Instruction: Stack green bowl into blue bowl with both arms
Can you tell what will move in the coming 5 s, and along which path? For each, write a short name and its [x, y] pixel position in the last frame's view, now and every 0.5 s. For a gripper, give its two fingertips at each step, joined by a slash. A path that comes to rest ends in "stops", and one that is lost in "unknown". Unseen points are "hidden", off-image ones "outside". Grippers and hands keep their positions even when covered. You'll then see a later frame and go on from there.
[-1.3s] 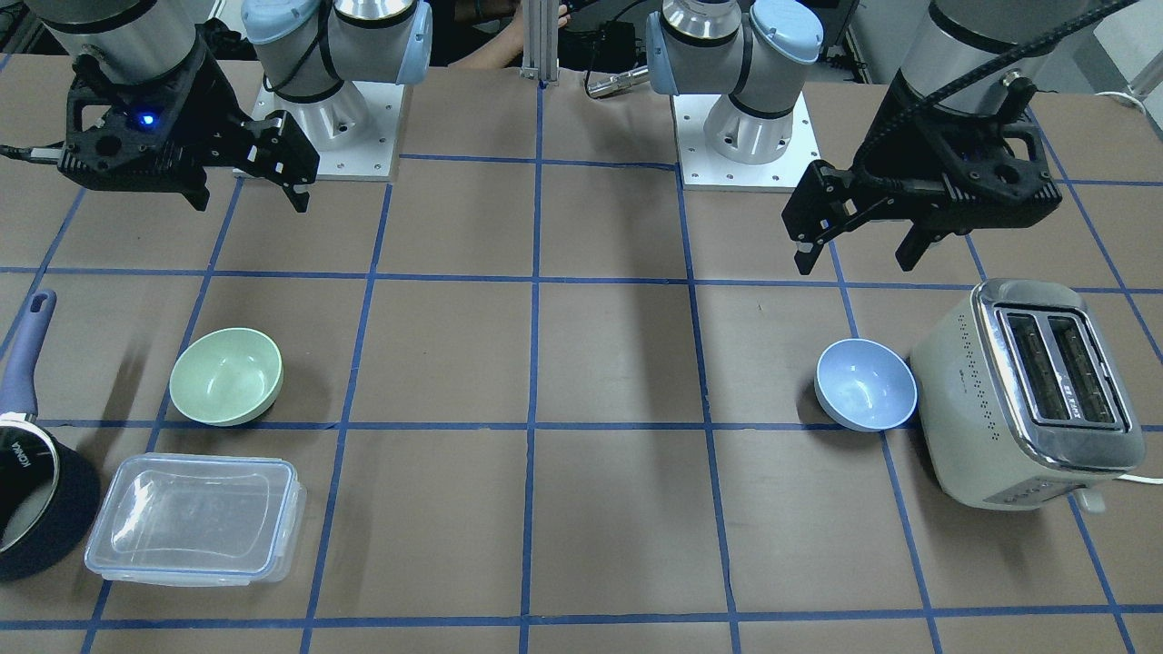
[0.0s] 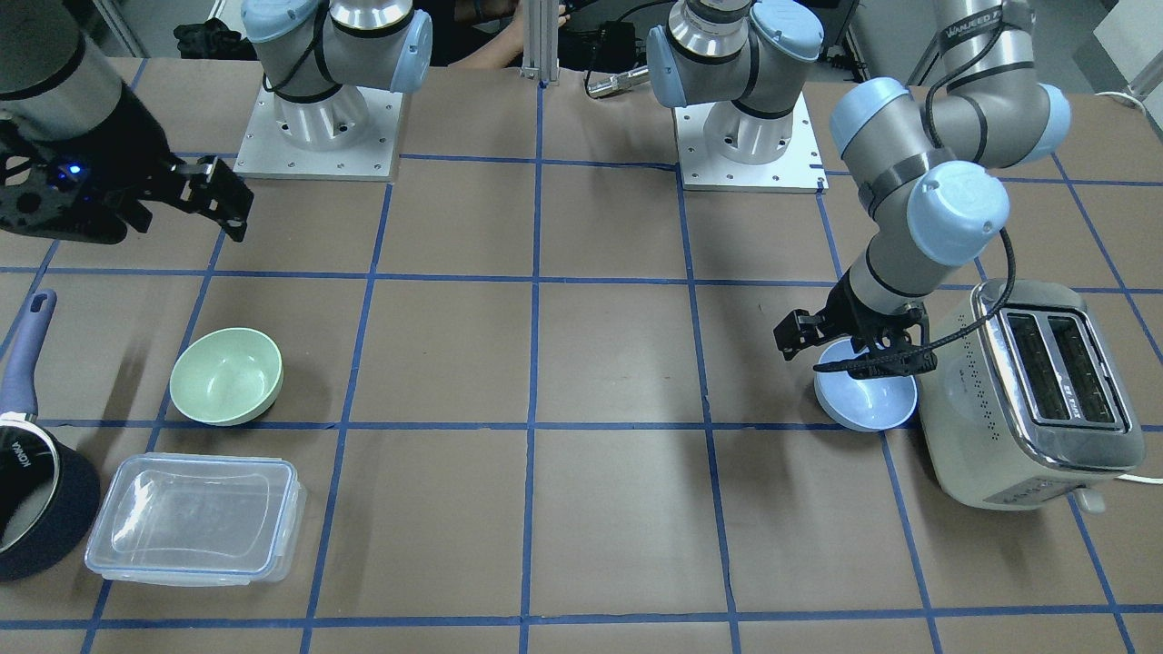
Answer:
green bowl: [225, 376] [225, 376] [225, 376] [225, 376] [223, 374] [214, 369] [205, 363] [266, 367] [326, 371] [388, 377] [457, 393]
blue bowl: [865, 383] [865, 383] [849, 384] [791, 386] [724, 392] [631, 409] [538, 427] [533, 431] [529, 435] stops
robot's left gripper: [850, 347]/[788, 354] [841, 372]/[784, 378] [823, 384]/[795, 386] [794, 387]/[791, 387] [645, 387]/[642, 387] [524, 408]/[520, 408] [486, 427]/[483, 427] [518, 439]/[493, 438] [654, 435]/[573, 430] [781, 370]/[696, 362] [836, 293]/[745, 285]
robot's right gripper: [240, 237]/[152, 228] [183, 321]/[106, 317] [197, 361]/[127, 359] [214, 375]/[150, 374] [204, 379]/[181, 378] [183, 371]/[180, 371] [167, 363]/[164, 363] [174, 360]/[172, 360] [219, 363]/[216, 364] [353, 373]/[349, 373] [443, 381]/[440, 381]

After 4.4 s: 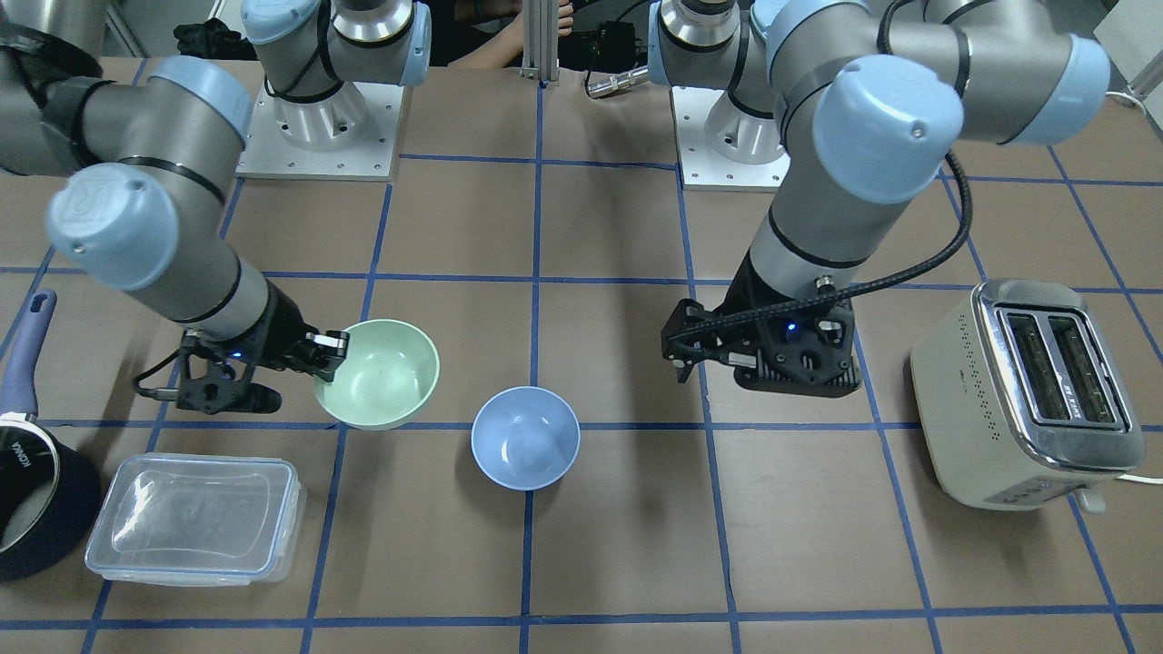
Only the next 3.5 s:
green bowl: [378, 374] [447, 391] [516, 407] [520, 420] [523, 432] stops
robot's left gripper: [768, 383]/[683, 376] [831, 299]/[741, 291] [858, 288]/[767, 284] [878, 285]/[787, 284] [881, 278]/[791, 278] stops
robot's right gripper: [330, 372]/[327, 372] [437, 376]/[434, 376] [466, 403]/[463, 403] [473, 414]/[468, 414] [477, 396]/[413, 394] [409, 292]/[328, 286] [325, 224]/[239, 217] [311, 209]/[224, 201]

